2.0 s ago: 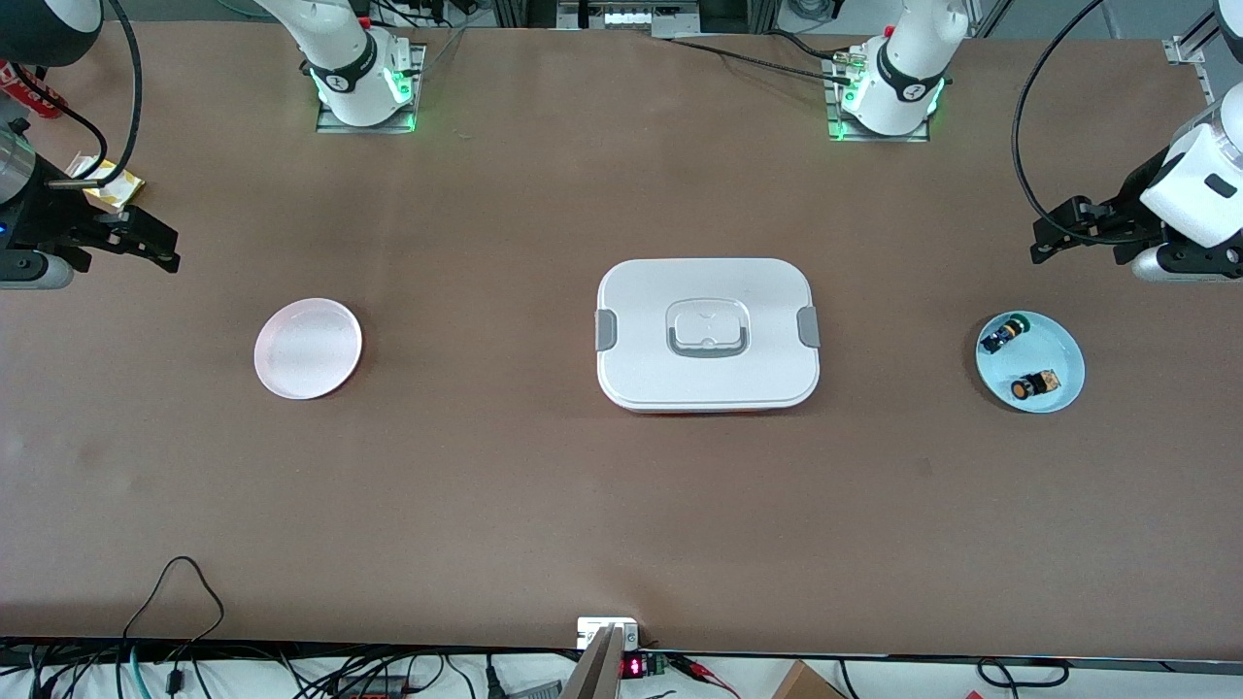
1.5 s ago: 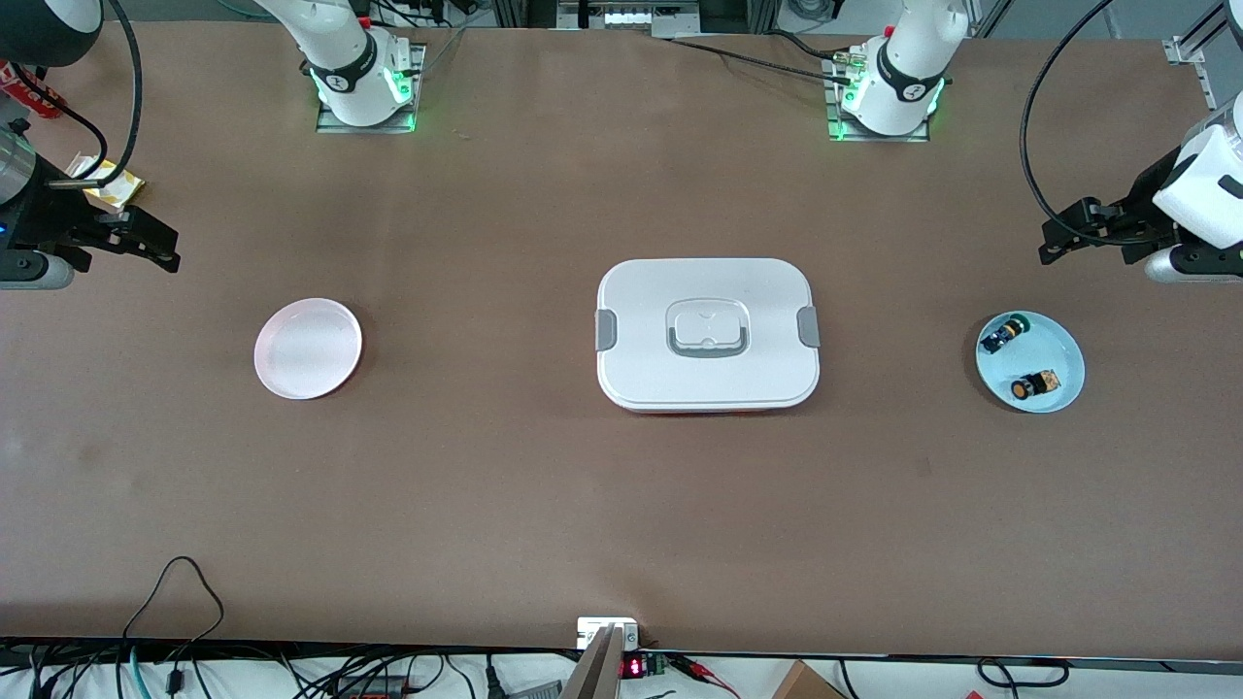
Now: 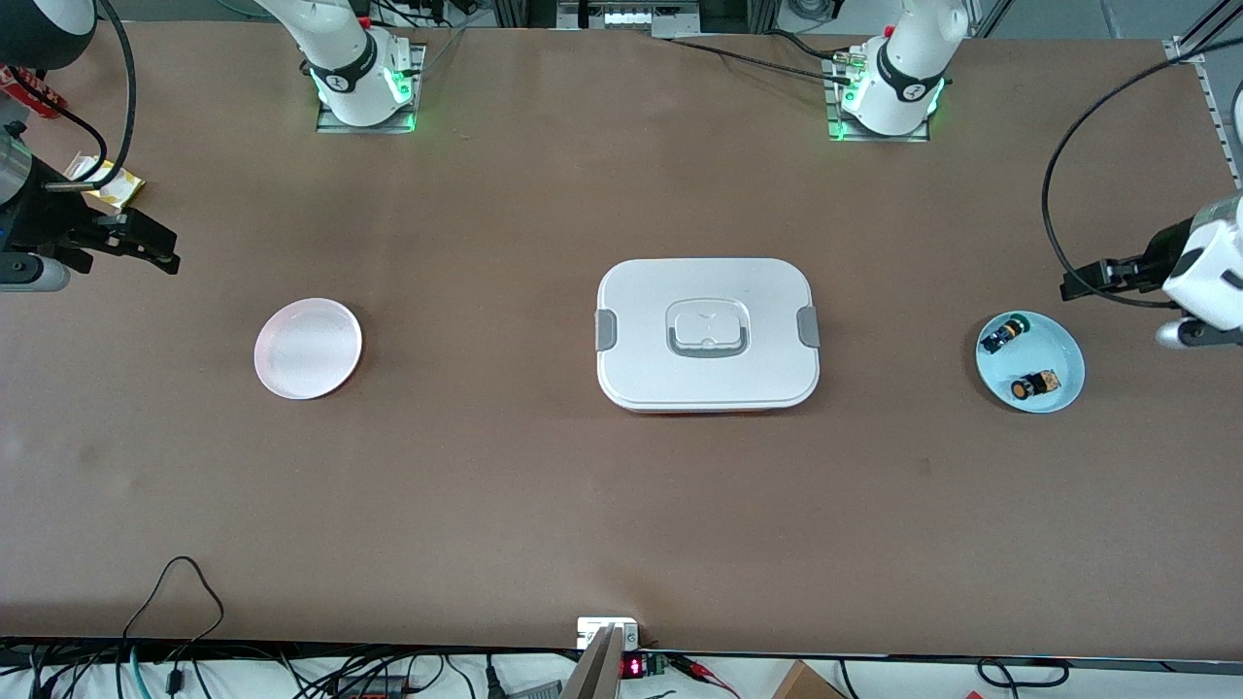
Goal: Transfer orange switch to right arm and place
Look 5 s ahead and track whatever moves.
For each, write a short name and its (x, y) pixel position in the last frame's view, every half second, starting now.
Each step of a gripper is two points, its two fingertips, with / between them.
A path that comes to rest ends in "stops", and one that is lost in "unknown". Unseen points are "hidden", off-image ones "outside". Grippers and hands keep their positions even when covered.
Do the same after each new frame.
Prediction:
orange and black switch: (1035, 384) (1035, 384) (1035, 384) (1035, 384) (1035, 384) (1035, 384) (1035, 381) (1017, 358) (935, 313) (818, 273) (706, 292)
robot's left gripper: (1065, 293)/(1136, 287) (1071, 347)/(1135, 337) (1043, 382)/(1097, 371) (1033, 395)/(1083, 385) (1016, 390)/(1062, 379) (1012, 390)/(1058, 380) (1013, 389)/(1047, 382) (1022, 357)/(1059, 351) (924, 306)/(949, 310) (806, 253)/(815, 284) (704, 268)/(698, 313)
robot's right gripper: (92, 265)/(171, 267) (95, 267)/(173, 269) (83, 266)/(161, 269) (83, 266)/(161, 269) (83, 266)/(161, 269) (83, 266)/(161, 269) (83, 266)/(161, 269) (90, 267)/(167, 269) (110, 277)/(186, 272) (197, 261)/(254, 246) (307, 265)/(336, 247)

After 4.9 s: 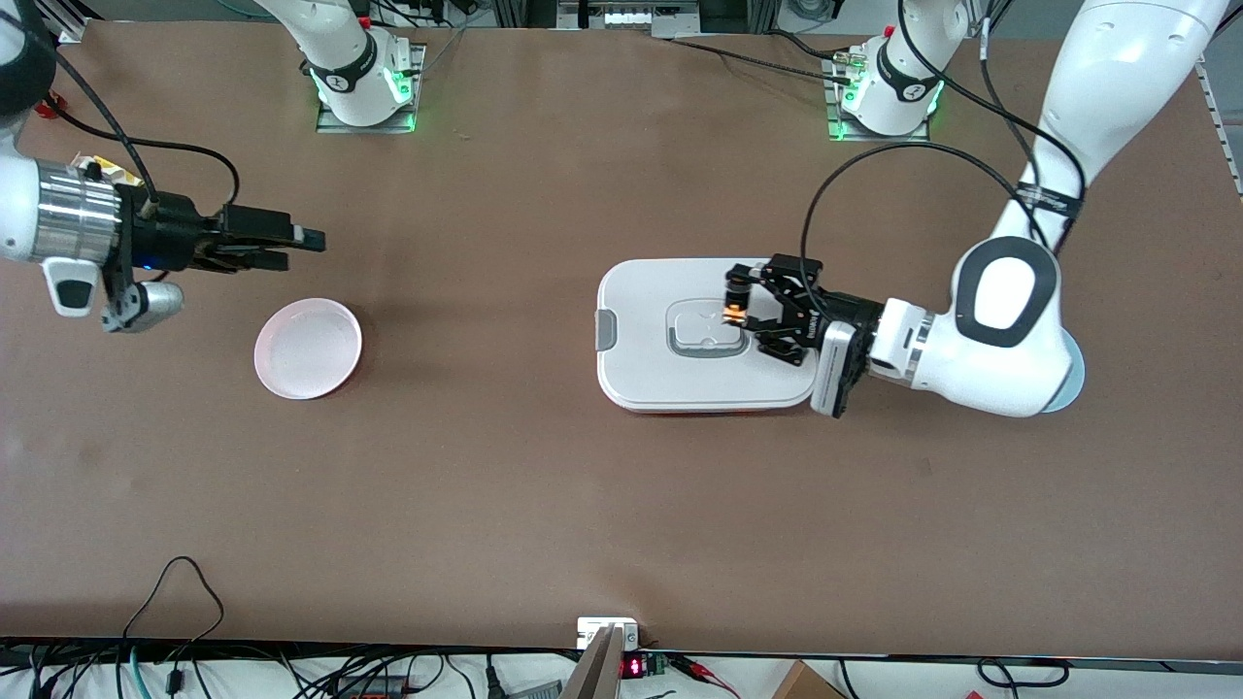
orange and black switch: (738, 297) (583, 272) (513, 264) (503, 264) (503, 264) (503, 264) (503, 264) (503, 264) (503, 264) (503, 265) (492, 266)
robot's left gripper: (728, 271)/(725, 314) (563, 243)/(555, 298) (494, 236)/(494, 291) (493, 237)/(493, 293) (493, 237)/(493, 293) (492, 237)/(493, 293) (492, 237)/(493, 293) (492, 237)/(493, 293) (492, 238)/(493, 294) (493, 238)/(494, 296) (496, 228)/(498, 303)
robot's right gripper: (288, 263)/(322, 244) (348, 271)/(350, 263) (383, 270)/(366, 278) (449, 257)/(445, 267) (484, 257)/(483, 271) (524, 269)/(526, 286) (498, 268)/(495, 288) (498, 257)/(495, 275) (507, 259)/(505, 270) stops

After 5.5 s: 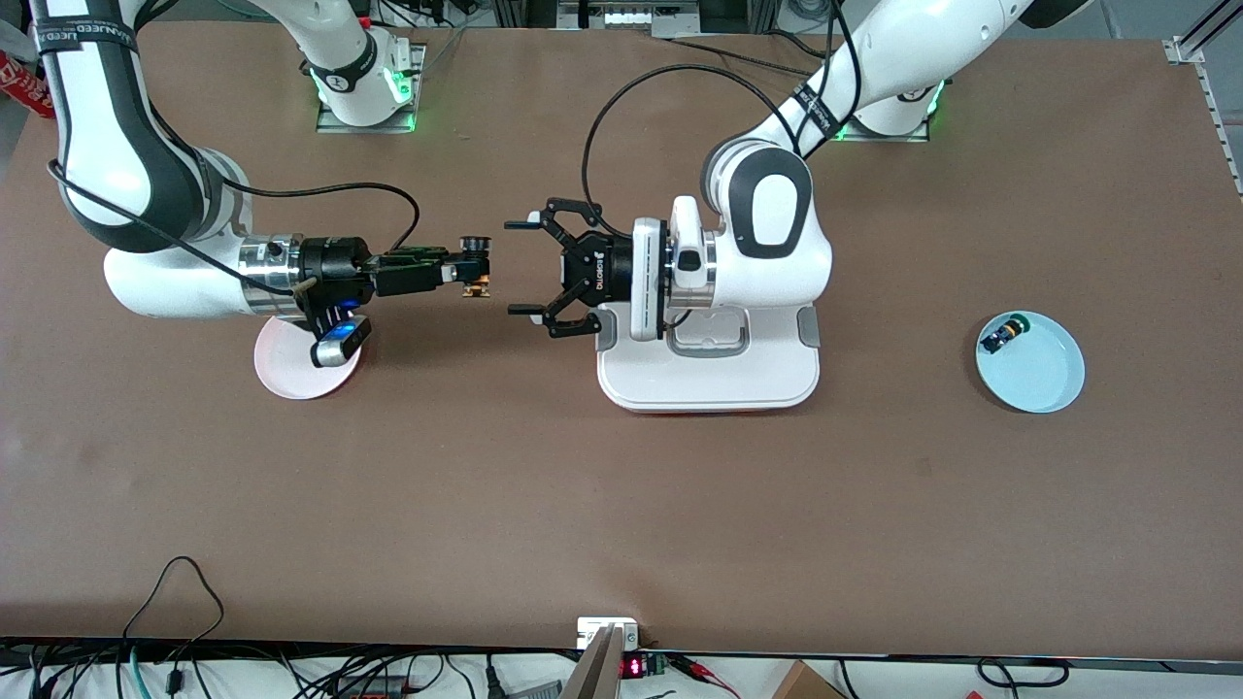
orange and black switch: (476, 266) (445, 250) (389, 254) (350, 281) (312, 311) (289, 333) (299, 340) (309, 343) stops
robot's left gripper: (504, 229)/(507, 306) (539, 242)/(540, 317) (584, 249)/(588, 315) (682, 264)/(695, 317) (727, 262)/(754, 308) (799, 246)/(842, 284) (867, 242)/(929, 272) (966, 283)/(1042, 296) (1034, 272)/(1116, 276) (1039, 268)/(1120, 269) (1046, 269)/(1127, 268)
robot's right gripper: (482, 261)/(479, 269) (446, 247)/(451, 250) (385, 256)/(399, 246) (301, 298)/(321, 279) (266, 338)/(282, 315) (273, 349)/(283, 325) (286, 357)/(294, 334) (300, 359)/(307, 337) (294, 365)/(308, 324) (248, 374)/(280, 324) (245, 350)/(294, 314)

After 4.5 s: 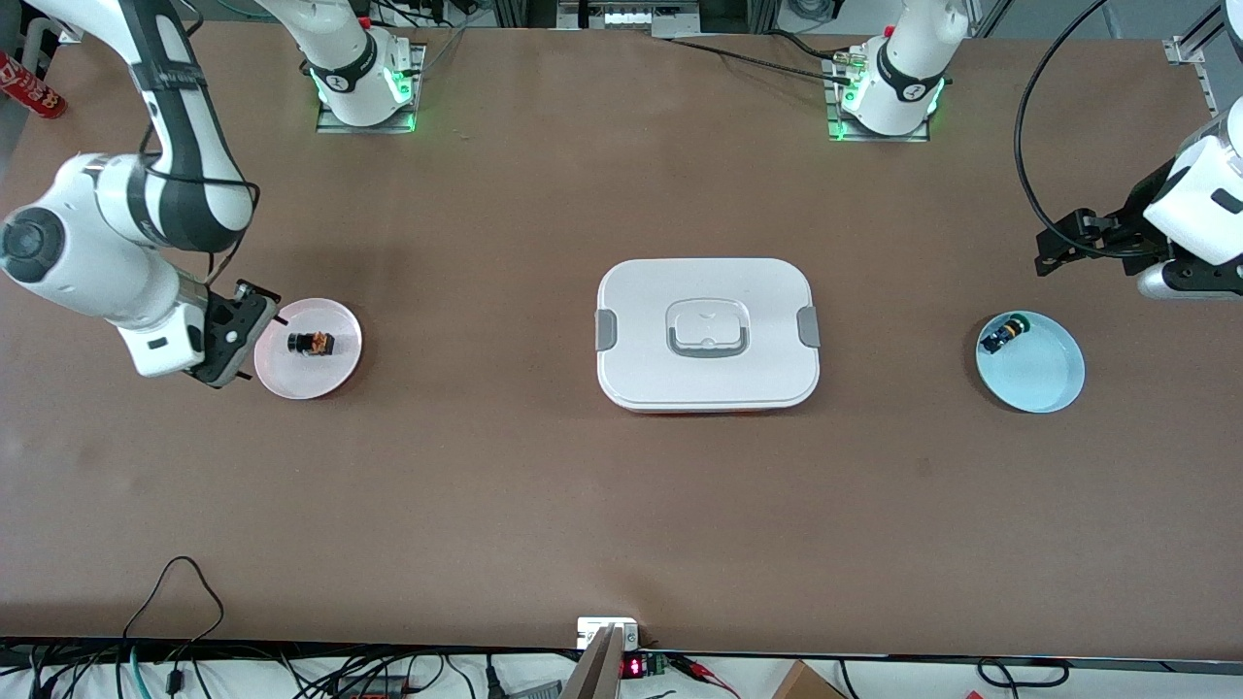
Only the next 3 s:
robot's left gripper: (1040, 268)/(1121, 268) (1046, 269)/(1127, 268) (1048, 268)/(1130, 266) (1069, 258)/(1152, 255) (1095, 248)/(1179, 244) (1135, 238)/(1222, 229) (1136, 236)/(1223, 227)
robot's right gripper: (244, 373)/(278, 324) (247, 347)/(297, 312) (268, 289)/(324, 277) (120, 269)/(200, 264) (93, 246)/(170, 244) (97, 233)/(174, 232) (90, 228)/(168, 227)

